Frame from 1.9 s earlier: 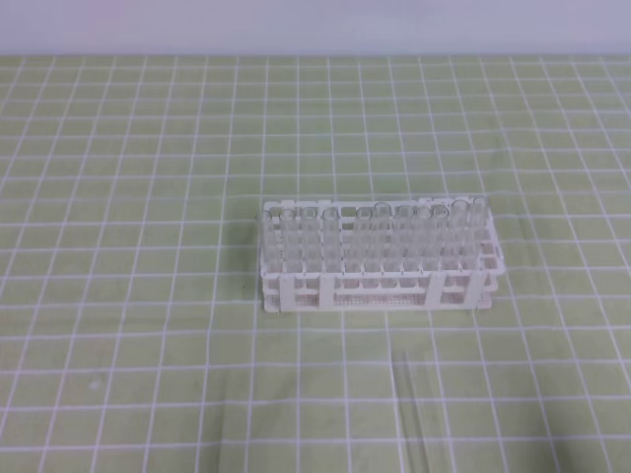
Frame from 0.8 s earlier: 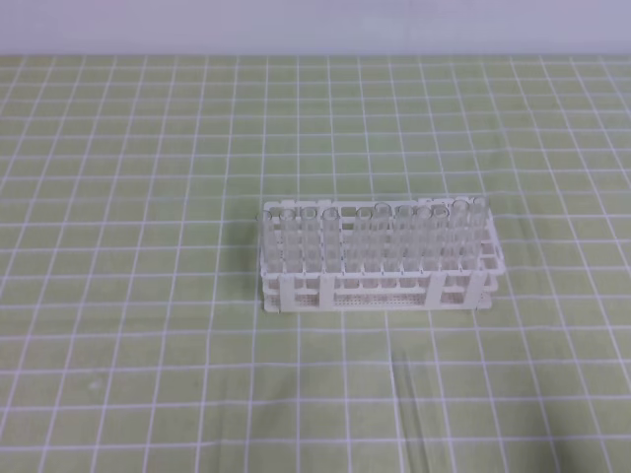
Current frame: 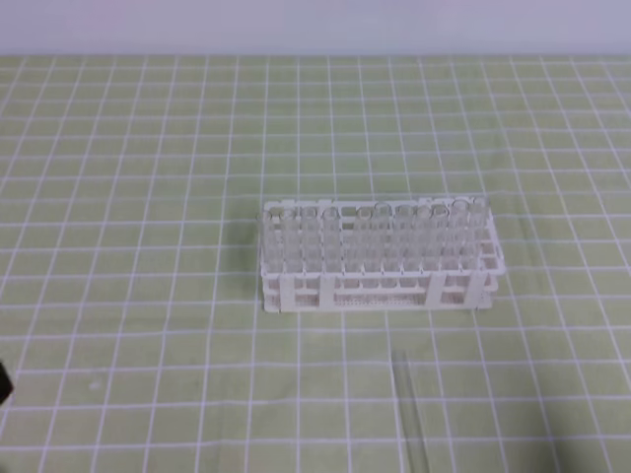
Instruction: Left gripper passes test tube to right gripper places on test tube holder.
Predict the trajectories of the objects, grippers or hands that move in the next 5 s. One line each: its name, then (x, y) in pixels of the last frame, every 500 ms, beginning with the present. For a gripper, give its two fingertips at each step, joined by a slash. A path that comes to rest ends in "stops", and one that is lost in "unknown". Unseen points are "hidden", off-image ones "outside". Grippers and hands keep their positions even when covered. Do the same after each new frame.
clear glass test tube: (410, 418) (410, 418) (410, 418) (410, 418) (410, 418) (410, 418) (410, 418) (416, 419) (427, 421) (437, 424) (412, 419)
left gripper: outside (134, 315)/(128, 333) (224, 359)/(211, 367) (313, 402)/(294, 401) (391, 439)/(365, 432) (421, 453)/(383, 448) (451, 467)/(402, 464) (434, 471)/(411, 471) (408, 454)/(403, 469) (382, 437)/(395, 467) (360, 432)/(373, 462)

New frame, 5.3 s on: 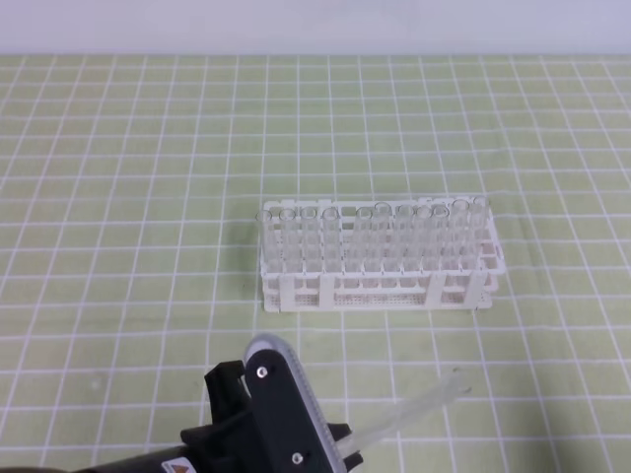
clear glass test tube: (397, 417) (453, 461) (529, 466) (592, 467) (605, 454) (617, 442) (627, 432) (627, 432) (627, 431) (627, 426) (627, 421)
left gripper: (347, 429)/(360, 459) (396, 471)/(407, 471) outside outside outside outside (599, 434)/(616, 467) (600, 434)/(617, 467) (569, 419)/(582, 462) (414, 344)/(407, 439) (259, 269)/(233, 415)

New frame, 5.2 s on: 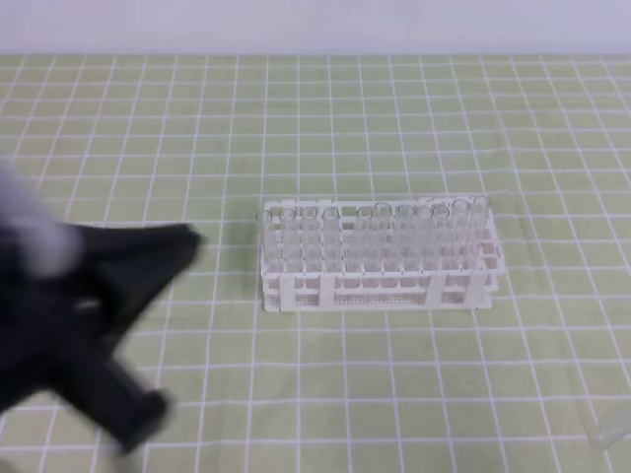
clear glass test tube: (627, 419) (620, 348) (612, 276) (604, 205) (563, 171) (523, 138) (541, 163) (513, 197) (498, 215) (505, 234) (504, 244)
right gripper: outside outside outside (591, 152)/(619, 133) (549, 115)/(577, 101) (508, 78)/(534, 70) (531, 106)/(558, 99) (504, 141)/(528, 133) (490, 159)/(514, 151) (498, 178)/(521, 171) (530, 212)/(548, 172)

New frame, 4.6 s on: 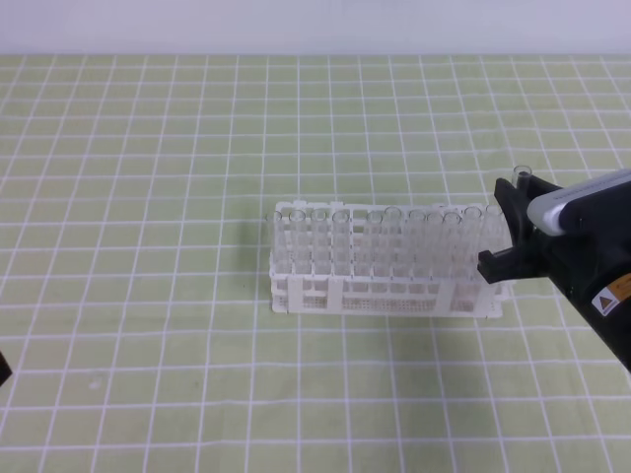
clear glass test tube: (507, 237) (503, 246) (500, 254) (496, 262) stops
right gripper: (500, 182)/(524, 175) (537, 219)/(554, 172) (574, 257)/(585, 168) (611, 294)/(615, 165) outside outside outside outside outside outside outside

